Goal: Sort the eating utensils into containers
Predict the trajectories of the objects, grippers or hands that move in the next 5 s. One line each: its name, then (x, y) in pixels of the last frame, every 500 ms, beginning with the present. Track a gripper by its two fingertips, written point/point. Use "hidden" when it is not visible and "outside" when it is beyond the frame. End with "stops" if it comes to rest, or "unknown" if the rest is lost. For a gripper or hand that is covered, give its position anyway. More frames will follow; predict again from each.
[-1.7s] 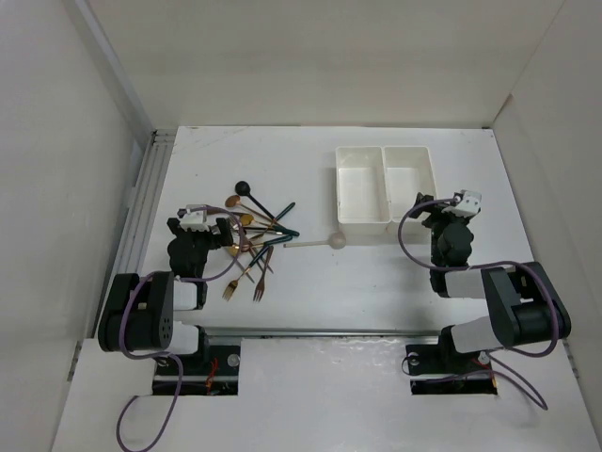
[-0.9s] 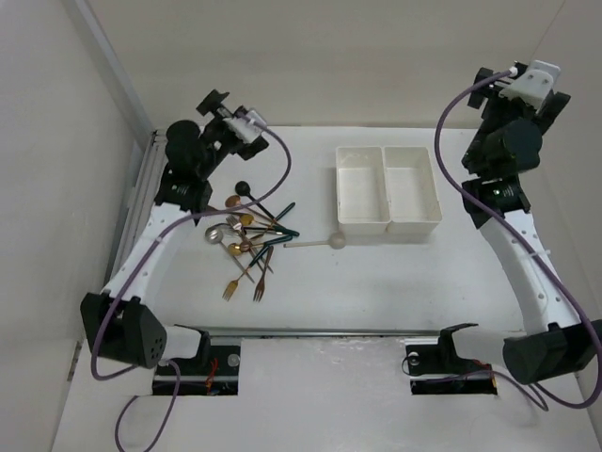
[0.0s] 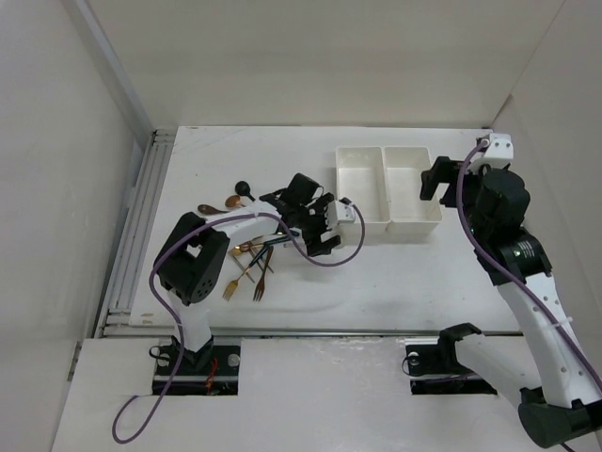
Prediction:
beige spoon: (318, 242) (318, 242) (317, 242) (309, 243) (294, 201) (294, 134) (296, 135) (294, 134) (316, 129) (355, 120) (414, 165)
robot's left gripper: (327, 223)/(331, 253) (333, 232)/(340, 254) (337, 235)/(342, 246) (330, 240)/(334, 251) (307, 193)/(314, 203) (301, 101)/(308, 104) (303, 105)/(309, 109) (301, 104)/(307, 108) (297, 103)/(304, 106) (277, 110)/(302, 118) (219, 146)/(255, 149)
robot's right gripper: (425, 171)/(462, 173) (439, 167)/(479, 170) (442, 167)/(484, 169) (445, 167)/(487, 169) (407, 167)/(442, 163) (308, 157)/(330, 149) (291, 150)/(306, 141) (291, 153)/(304, 142) (279, 143)/(279, 143) (334, 131)/(335, 132) (418, 180)/(420, 180)

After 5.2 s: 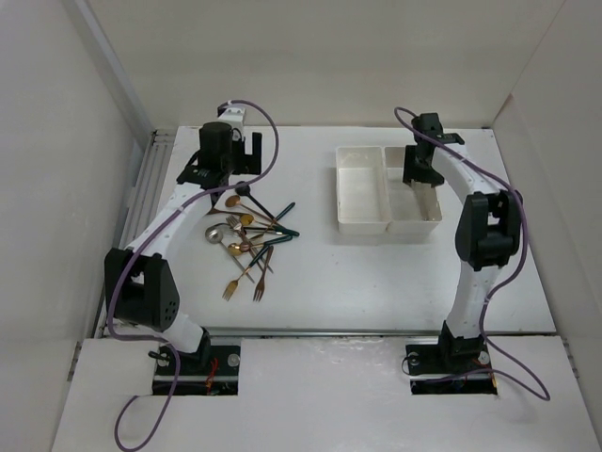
black spoon: (255, 201) (255, 201) (255, 201) (255, 201) (256, 197) (261, 187) (284, 162) (294, 161) (300, 163) (379, 171) (410, 194)
robot's left gripper: (222, 155)/(257, 159) (249, 188)/(270, 187) (236, 181)/(261, 177) (234, 192)/(252, 187) (236, 188)/(248, 184) (241, 171)/(254, 168) (274, 136)/(287, 136) (282, 137)/(295, 137) (281, 138)/(300, 137) (225, 147)/(259, 145) (192, 192)/(227, 187)
robot's right gripper: (413, 184)/(432, 185) (406, 161)/(430, 162) (401, 174)/(425, 174) (402, 172)/(426, 173) (404, 168)/(429, 170) (377, 163)/(403, 160) (288, 152)/(307, 144) (285, 159)/(295, 158) (291, 166)/(291, 166) (392, 148)/(392, 148) (410, 185)/(422, 185)

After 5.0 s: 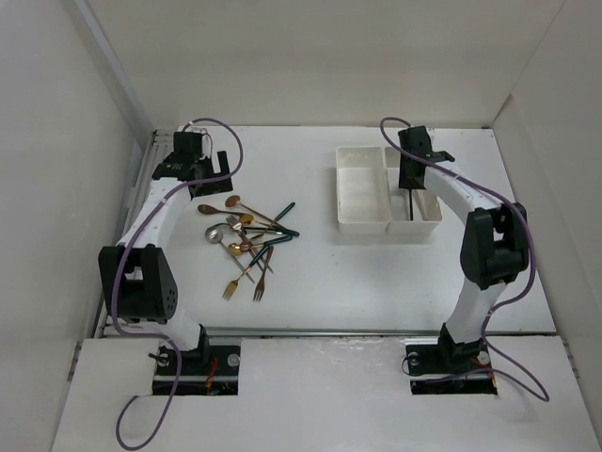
black spoon: (410, 195) (408, 197) (398, 200) (411, 198) (400, 198) (411, 198) (402, 198) (402, 198) (409, 198) stops
silver spoon: (229, 253) (229, 253) (229, 253) (229, 253) (227, 260) (210, 229) (213, 165) (226, 164) (264, 156) (399, 127) (407, 174)
black fork: (252, 229) (252, 229) (252, 229) (252, 229) (252, 229) (240, 221) stops
robot's left gripper: (192, 193)/(227, 187) (196, 225)/(222, 213) (214, 243)/(229, 237) (216, 247)/(226, 243) (223, 247)/(225, 246) (205, 214)/(207, 213) (205, 151)/(207, 150) (224, 150)/(226, 149) (220, 153)/(242, 145) (184, 157)/(221, 151) (173, 177)/(205, 169)
robot's right gripper: (410, 185)/(422, 185) (399, 163)/(421, 165) (395, 176)/(419, 178) (409, 177)/(436, 179) (420, 170)/(448, 173) (372, 172)/(400, 169) (239, 178)/(258, 164) (222, 182)/(235, 173) (227, 181)/(227, 180) (387, 138)/(388, 138) (404, 181)/(411, 181)

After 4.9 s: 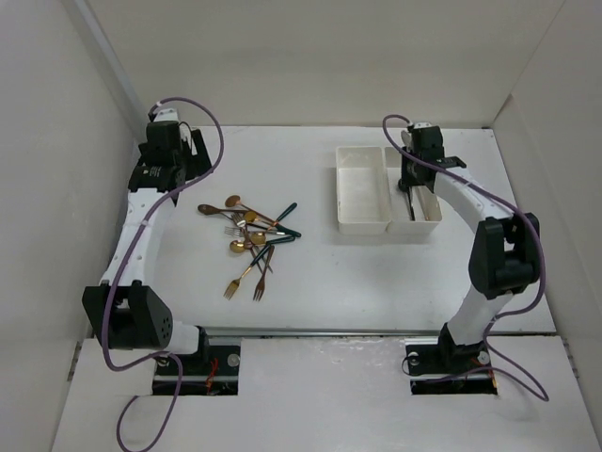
silver spoon: (409, 169) (395, 195) (395, 195) (395, 195) (395, 195) (395, 195) hidden (395, 195) stops
long copper spoon: (252, 212) (252, 212) (253, 212) (257, 210) (258, 206) (260, 202) (261, 159) (267, 151) (266, 159) (277, 172) (326, 163)
gold spoon with green handle: (272, 225) (272, 225) (272, 225) (272, 225) (272, 226) (272, 227) (281, 231) stops
robot's left gripper: (170, 171)/(203, 163) (205, 217)/(233, 211) (241, 203)/(264, 198) (246, 208)/(266, 205) (249, 198)/(254, 197) (255, 196)/(258, 196) (260, 149)/(262, 148) (264, 136)/(267, 136) (269, 150)/(271, 150) (282, 162)/(284, 162) (258, 161)/(291, 160)
robot's right gripper: (405, 179)/(409, 178) (409, 166)/(427, 166) (410, 169)/(430, 172) (424, 171)/(445, 174) (431, 169)/(454, 172) (425, 171)/(441, 172) (344, 183)/(371, 175) (266, 184)/(286, 174) (265, 182)/(268, 181) (264, 183)/(274, 181) (295, 180)/(295, 180)

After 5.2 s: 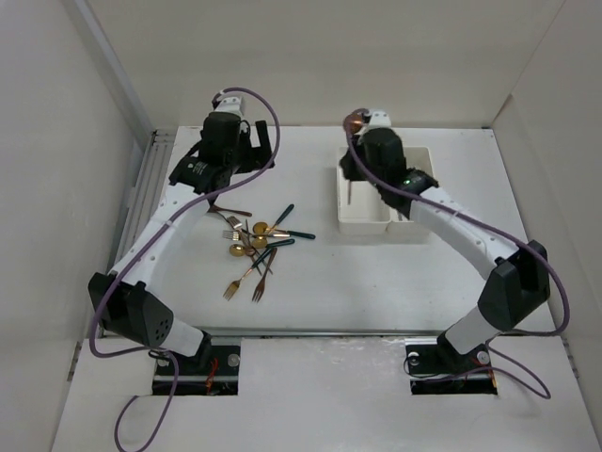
long copper spoon: (352, 155) (416, 185) (410, 192) stops
black fork: (235, 229) (235, 229) (235, 229) (235, 229) (235, 229) (234, 229) (230, 227) (243, 213) (257, 199) (276, 187) (339, 168)
gold spoon with green handle: (284, 233) (284, 233) (284, 233) (284, 233) (284, 233) (285, 233) (286, 234) (291, 234) (296, 235) stops
gold spoon with green handle: (273, 226) (273, 226) (273, 226) (273, 226) (273, 226) (273, 227) (273, 229) (277, 231) (282, 233) stops
gold spoon with green handle: (262, 247) (262, 247) (262, 247) (262, 247) (262, 248) (262, 250) (262, 250) (269, 258) (277, 266) (281, 270) (281, 270)
gold fork with green handle: (246, 273) (246, 273) (246, 273) (247, 273) (248, 274) (249, 276) (253, 279) (263, 288) (272, 296) (277, 300) (277, 300)
brown wooden fork: (264, 276) (264, 276) (264, 276) (264, 276) (265, 278) (266, 279) (266, 281) (275, 286) (284, 291) (289, 294) (289, 294)
silver fork: (250, 245) (250, 245) (250, 245) (250, 245) (250, 247) (251, 249) (251, 251) (257, 255) (262, 260) stops
slim copper fork: (251, 248) (251, 248) (251, 248) (251, 248) (249, 249) (248, 251) (246, 252) (250, 256) (255, 259) stops
robot's left gripper: (233, 158)/(270, 154) (185, 186)/(219, 176) (204, 222)/(231, 210) (202, 223)/(225, 209) (214, 228)/(229, 219) (223, 217)/(225, 216) (218, 213)/(220, 212) (215, 164)/(217, 163) (244, 167)/(246, 167) (251, 169)/(263, 167) (227, 167)/(259, 169)
robot's right gripper: (343, 161)/(344, 161) (416, 185)/(417, 185) (412, 170)/(432, 170) (392, 162)/(413, 163) (386, 173)/(406, 175) (386, 172)/(407, 174) (339, 170)/(361, 164) (274, 187)/(296, 171) (245, 202)/(264, 189) (256, 192)/(257, 192) (344, 164)/(344, 164)

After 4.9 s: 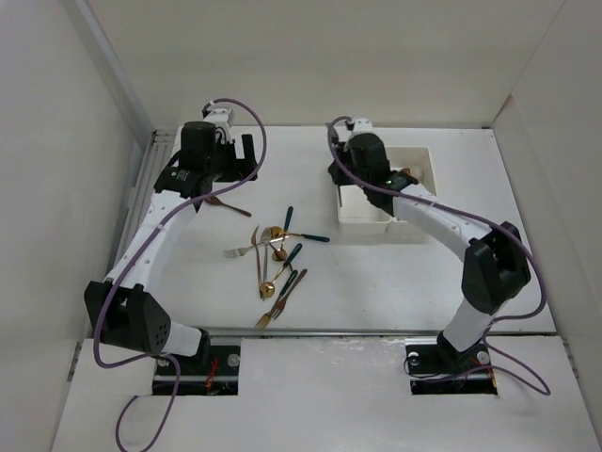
black fork: (337, 166) (357, 188) (362, 194) stops
gold spoon with green handle: (299, 235) (299, 235) (299, 235) (299, 235) (299, 236) (299, 239) (299, 239) (299, 239) (297, 231) (308, 180) (400, 161)
robot's left gripper: (224, 166)/(258, 167) (275, 220)/(293, 229) (265, 220)/(283, 228) (180, 204)/(201, 199) (170, 205)/(192, 199) (171, 205)/(193, 199) (171, 205)/(193, 199) (170, 205)/(192, 199) (170, 205)/(191, 199) (172, 204)/(194, 199) (204, 204)/(226, 205)
robot's right gripper: (327, 170)/(328, 170) (363, 184)/(367, 184) (349, 174)/(373, 172) (296, 225)/(305, 217) (306, 232)/(315, 223) (308, 233)/(316, 226) (305, 227)/(314, 219) (311, 247)/(321, 237) (307, 237)/(307, 237) (302, 215)/(304, 214) (416, 159)/(417, 159)

